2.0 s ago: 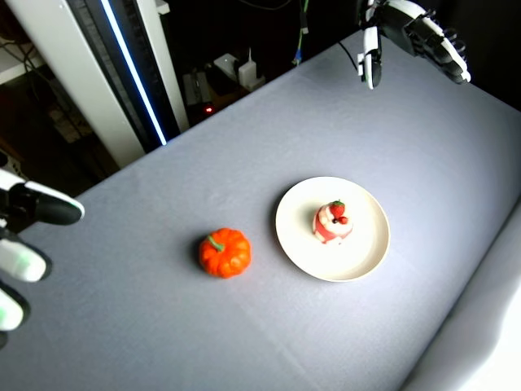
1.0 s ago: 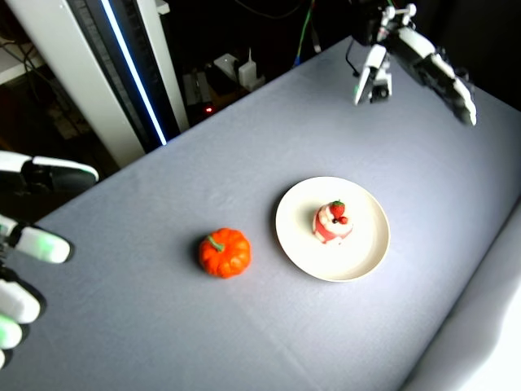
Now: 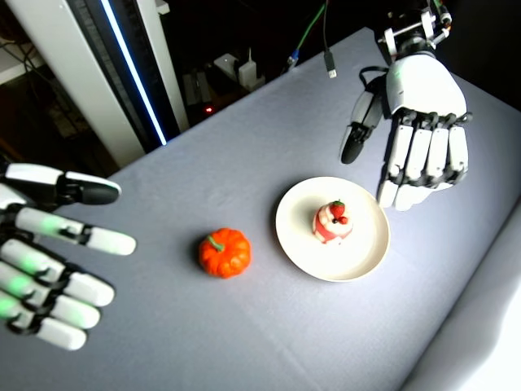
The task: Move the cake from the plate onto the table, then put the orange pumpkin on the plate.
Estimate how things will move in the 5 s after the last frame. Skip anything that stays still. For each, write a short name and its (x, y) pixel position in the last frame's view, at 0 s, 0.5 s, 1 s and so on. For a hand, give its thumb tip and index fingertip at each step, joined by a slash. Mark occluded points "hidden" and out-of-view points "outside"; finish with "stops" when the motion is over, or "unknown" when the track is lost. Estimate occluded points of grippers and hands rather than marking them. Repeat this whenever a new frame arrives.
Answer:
strawberry cake: (333, 222) (333, 222) (333, 222) (333, 222) (333, 222) (334, 213) (349, 190) (389, 138) (386, 140) (371, 156) (362, 165)
left robot hand: (117, 192)/(133, 246) (101, 206)/(106, 267) (90, 213)/(89, 277) (88, 213)/(85, 275) (90, 213)/(87, 276) (90, 211)/(87, 275) (90, 212)/(89, 274) (90, 215)/(91, 275) (91, 214)/(93, 273) (92, 213)/(95, 270) (106, 214)/(120, 270)
right robot hand: (346, 161)/(383, 204) (346, 170)/(374, 210) (348, 181)/(370, 222) (309, 192)/(348, 250) (309, 207)/(335, 255) (316, 210)/(332, 230) (330, 191)/(347, 209) (370, 145)/(386, 158) (365, 141)/(392, 162) (348, 148)/(391, 180) (345, 141)/(403, 176)

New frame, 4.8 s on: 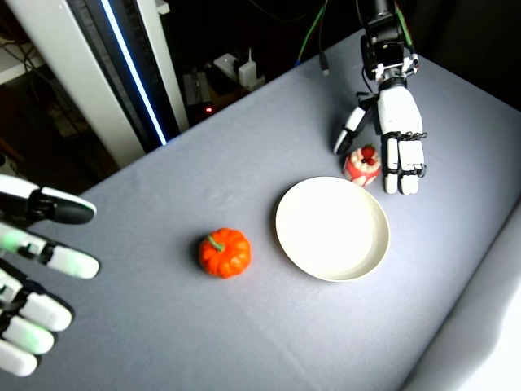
orange pumpkin: (225, 253) (225, 253) (225, 253) (225, 253) (219, 245) (217, 241) (220, 238) (223, 234) hidden hidden hidden
left robot hand: (93, 213)/(96, 269) (127, 215)/(156, 272) (160, 218)/(215, 274) (196, 218)/(267, 262) (197, 230)/(261, 261) (194, 238)/(248, 268) (198, 237)/(245, 267) (203, 224)/(266, 236) (203, 221)/(271, 229) (205, 223)/(257, 228) (208, 224)/(249, 230)
right robot hand: (338, 152)/(391, 191) (356, 125)/(421, 153) (374, 98)/(452, 115) (387, 78)/(469, 87) (383, 80)/(464, 89) (378, 83)/(459, 94) (375, 83)/(459, 95) (371, 85)/(458, 99) (368, 88)/(453, 102) (369, 89)/(451, 103) (369, 93)/(446, 108)

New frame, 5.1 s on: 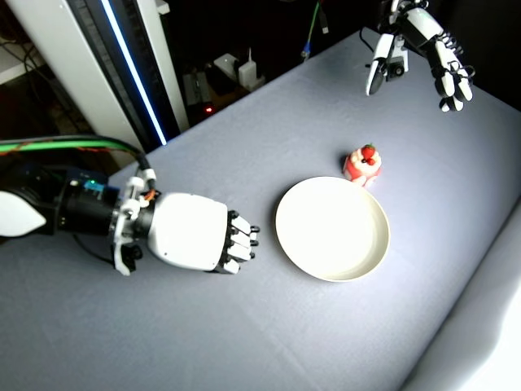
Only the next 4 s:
left robot hand: (208, 224)/(247, 231) (236, 217)/(273, 218) (262, 212)/(297, 208) (288, 207)/(318, 202) (309, 203)/(337, 198) (316, 203)/(343, 197) (323, 202)/(350, 196) (327, 198)/(372, 192) (324, 183)/(376, 174)
right robot hand: (369, 94)/(444, 109) (367, 98)/(444, 115) (366, 101)/(444, 120) (367, 103)/(444, 121) (367, 105)/(445, 122) (368, 108)/(446, 123) (368, 110)/(448, 124) (371, 111)/(454, 123) (369, 109)/(452, 122)

